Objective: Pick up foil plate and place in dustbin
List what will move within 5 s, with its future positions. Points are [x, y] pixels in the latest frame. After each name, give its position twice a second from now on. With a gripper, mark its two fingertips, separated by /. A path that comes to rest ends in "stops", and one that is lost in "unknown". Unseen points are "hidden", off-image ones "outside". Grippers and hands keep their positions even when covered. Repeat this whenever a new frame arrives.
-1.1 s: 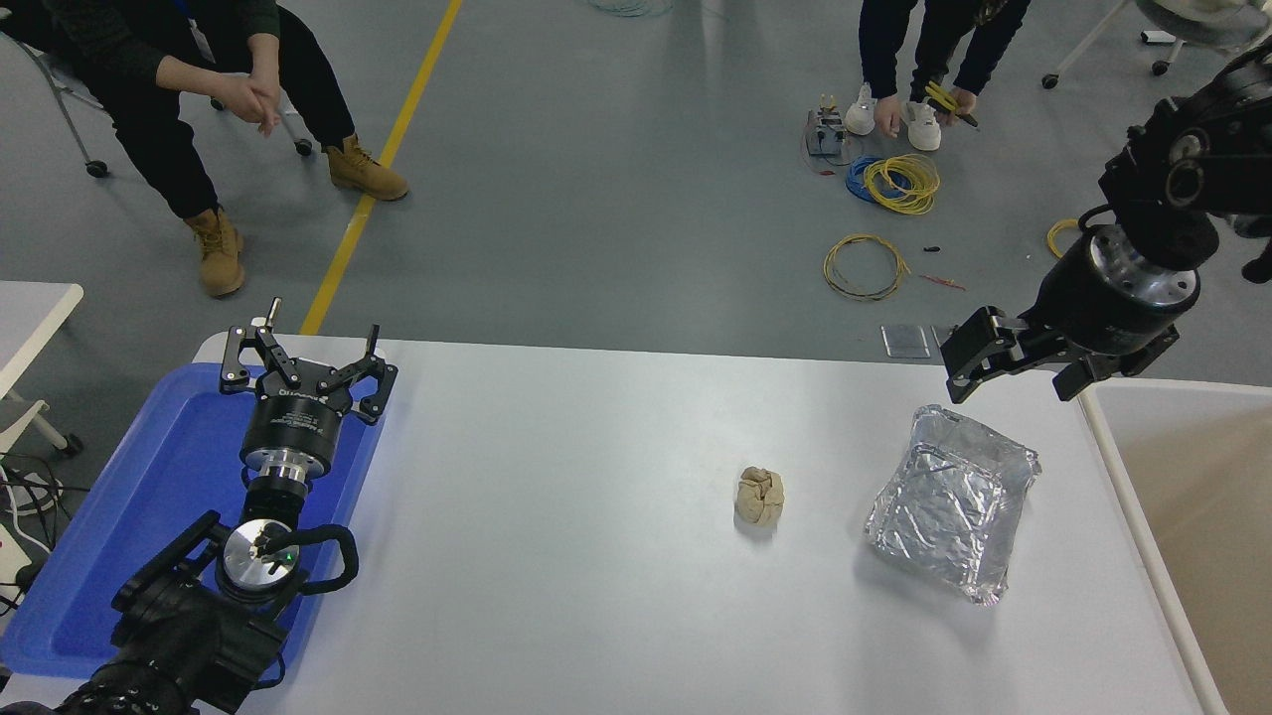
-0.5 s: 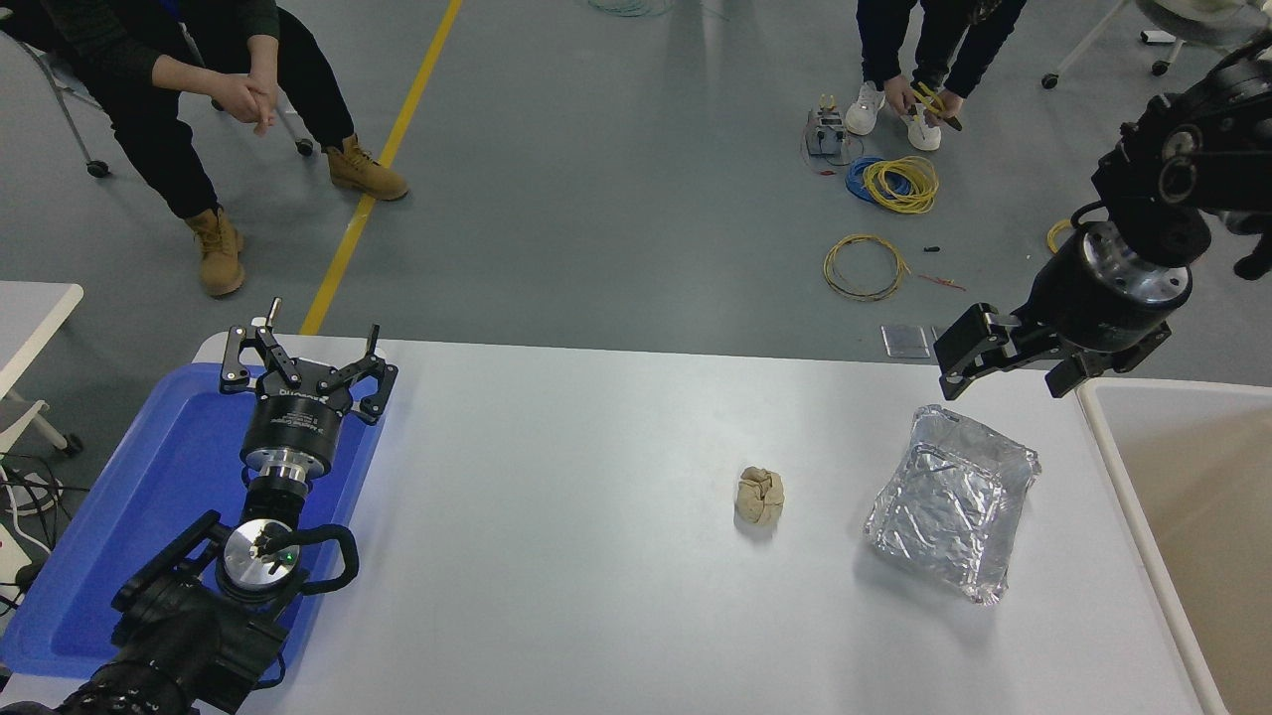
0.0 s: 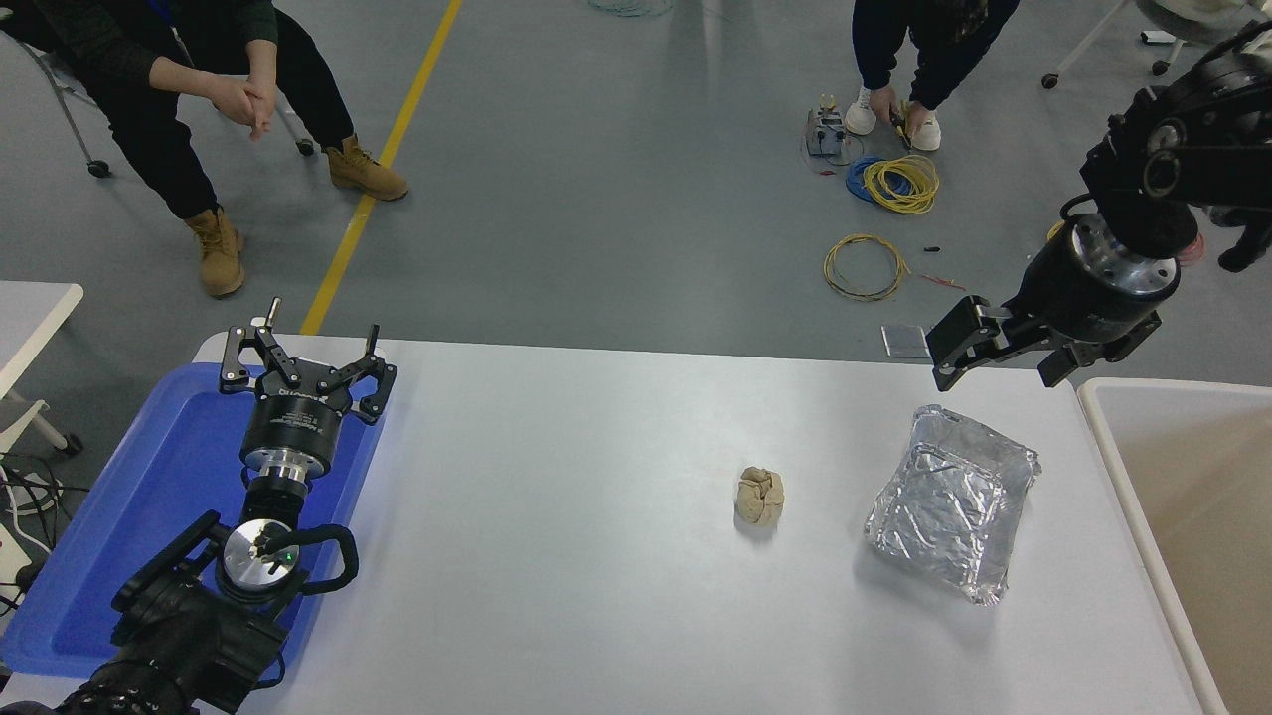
foil plate: [952, 503] [952, 503] [952, 503] [952, 503] [952, 503] [952, 503] [952, 503] [952, 503] [952, 503] [954, 502] [969, 478]
robot's right gripper: [947, 377]/[1045, 375] [936, 363]/[1033, 360] [947, 334]/[1046, 331] [973, 374]/[1072, 385] [990, 416]/[1082, 445] [1020, 449]/[1106, 485] [1004, 481]/[1083, 520] [998, 500]/[1069, 538] [999, 528]/[1049, 552] [1006, 542]/[1006, 542] [1019, 508]/[1019, 508]

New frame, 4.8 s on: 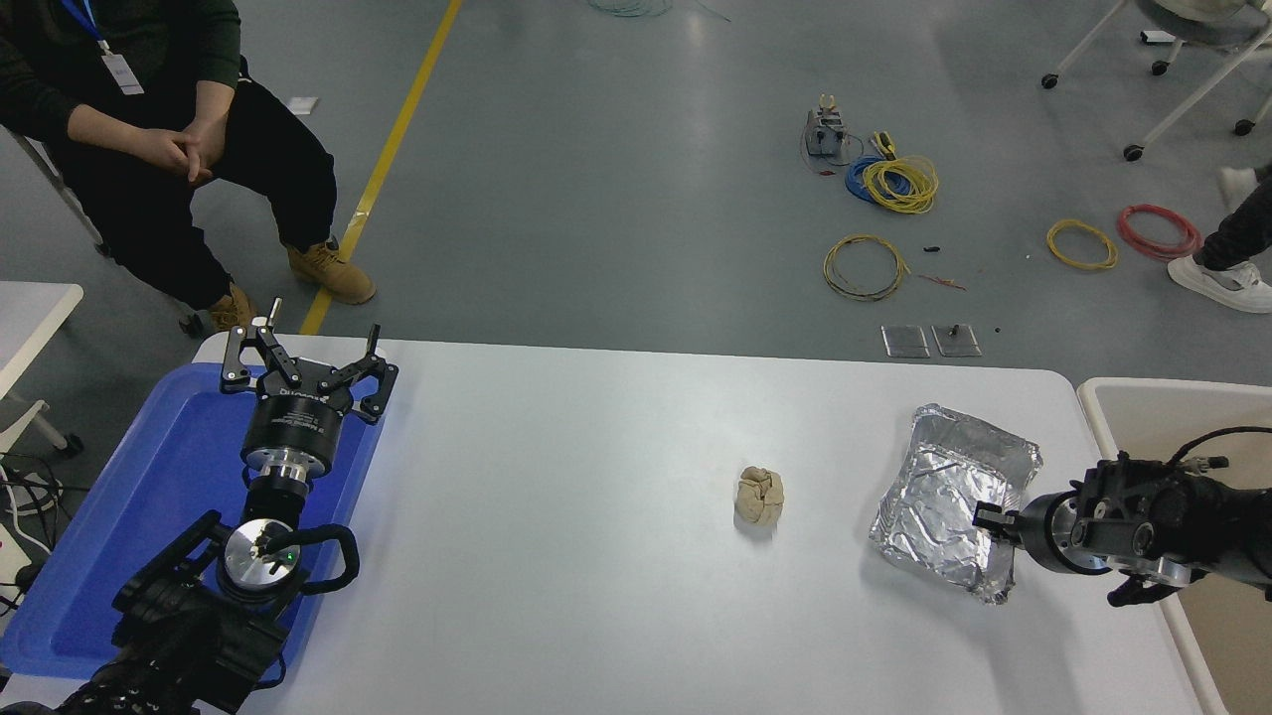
foil plate: [956, 500] [987, 446] [1015, 322] [1043, 219] [1062, 211] [1204, 261] [1257, 337] [1270, 423] [1270, 486] [1252, 568] hidden
robot's right gripper: [1005, 529]/[1005, 529] [1049, 468]/[1049, 468] [1081, 353]/[1081, 353] [1115, 242]/[1115, 242] [1130, 242]/[1130, 242] outside outside outside outside outside outside

